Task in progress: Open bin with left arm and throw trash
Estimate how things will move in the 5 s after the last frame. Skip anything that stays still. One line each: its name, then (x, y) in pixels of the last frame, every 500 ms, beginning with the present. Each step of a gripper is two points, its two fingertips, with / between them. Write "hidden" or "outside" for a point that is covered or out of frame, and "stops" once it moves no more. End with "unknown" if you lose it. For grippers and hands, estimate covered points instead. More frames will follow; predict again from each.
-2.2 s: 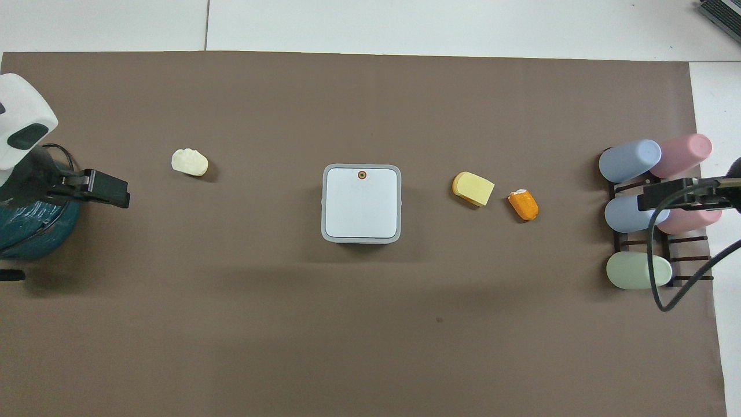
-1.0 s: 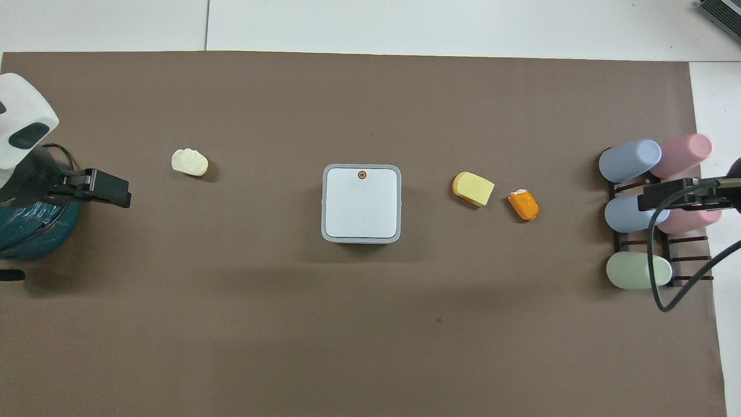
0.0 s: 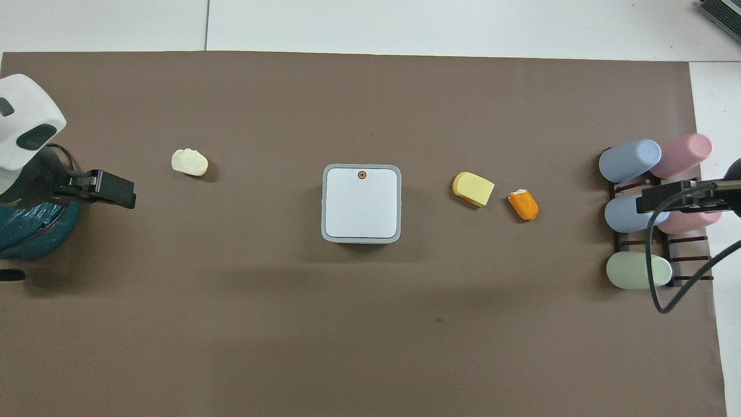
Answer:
orange food scrap: (523, 205) (523, 205) (523, 205) (523, 205) (523, 205) (523, 205) (523, 205) (523, 205) (523, 205) (524, 197) (536, 187)
robot's left gripper: (128, 199)/(66, 198) (135, 204)/(96, 206) (191, 213)/(190, 213) (276, 220)/(275, 221) (328, 207)/(327, 208) (340, 191)/(340, 192) (362, 187)/(361, 188) stops
robot's right gripper: (705, 205)/(642, 205) (704, 205)/(641, 206) (704, 205)/(641, 206) (695, 184)/(634, 191) (630, 163)/(581, 178) (573, 155)/(536, 176) (547, 171)/(515, 194) (543, 187)/(515, 212) (538, 195)/(514, 217) (529, 197)/(517, 207) (543, 183)/(528, 192)

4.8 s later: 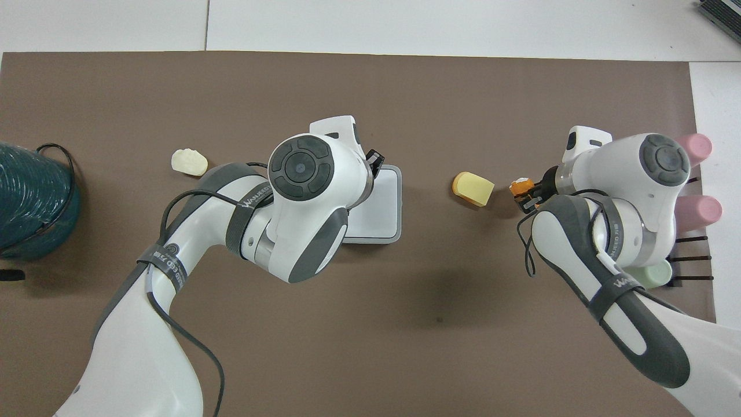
white bin lid: (361, 203) (361, 204) (361, 221) (361, 228) stops
orange food scrap: (524, 191) (546, 183) (523, 182) (466, 175) (401, 182) (369, 200) (364, 203) (349, 205) stops
cream food scrap: (190, 162) (190, 162) hidden hidden (190, 162) (190, 162) (190, 162) (191, 163) (192, 166) (193, 166) (217, 165)
robot's left gripper: (366, 184)/(366, 184) (358, 188)/(357, 189) (310, 188)/(310, 188) (255, 178)/(254, 178) (195, 158)/(193, 159) (201, 157)/(174, 163) (199, 157)/(172, 163) (201, 154)/(177, 160) (200, 158)/(182, 163) (191, 159)/(186, 160) (206, 151)/(201, 151)
robot's right gripper: (533, 189)/(519, 198) (560, 185)/(543, 193) (551, 187)/(532, 192) (477, 176)/(457, 176) (406, 180)/(388, 174) (376, 200)/(359, 192) (378, 202)/(361, 194) (389, 202)/(352, 184) (425, 169)/(385, 149) (512, 143)/(470, 135) (510, 164)/(470, 166)

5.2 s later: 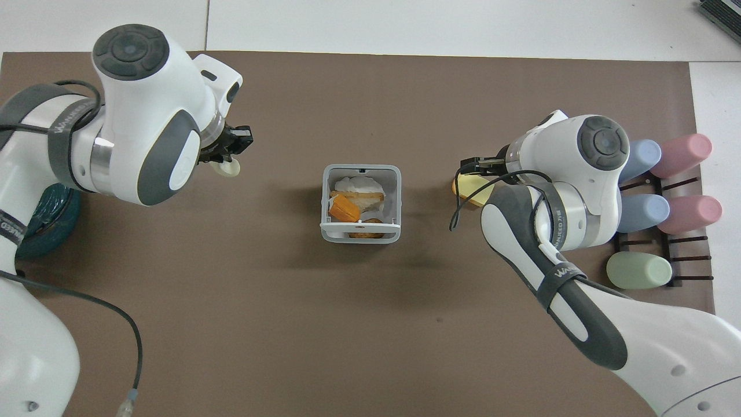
cream food scrap: (225, 164) (311, 181) (361, 195) (366, 204) stops
yellow food wedge: (472, 189) (471, 189) (471, 190) (483, 189) (478, 167) (407, 170) (373, 186) (366, 198) (375, 201) (384, 200) (385, 200)
robot's left gripper: (229, 157)/(225, 158) (309, 174)/(305, 176) (359, 179)/(354, 183) (359, 171)/(341, 185) (294, 157)/(273, 169) (173, 161)/(146, 165) (106, 174)/(77, 173) (134, 192)/(108, 192) (145, 175)/(120, 175) (152, 170)/(109, 169) (142, 169)/(85, 166)
robot's right gripper: (507, 171)/(467, 170) (495, 183)/(458, 176) (485, 188)/(459, 183) (483, 185)/(477, 184) (484, 159)/(479, 158) (412, 151)/(407, 148) (374, 176)/(370, 174) (366, 188)/(361, 186) (374, 197)/(344, 182) (408, 168)/(368, 146) (497, 135)/(451, 124)

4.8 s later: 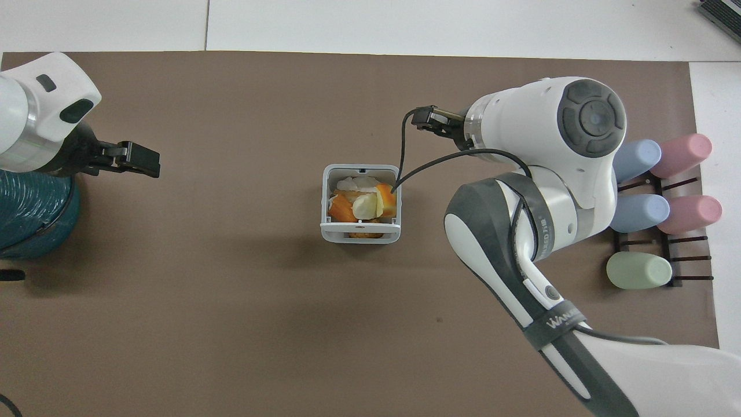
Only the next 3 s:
robot's left gripper: (152, 169)/(95, 167) (134, 169)/(76, 165) (126, 172)/(67, 168) stops
robot's right gripper: (469, 140)/(425, 124) (563, 134)/(512, 128) (653, 154)/(593, 147) (714, 185)/(649, 181) (702, 191)/(639, 186) (702, 203)/(639, 198) (701, 204)/(638, 199)

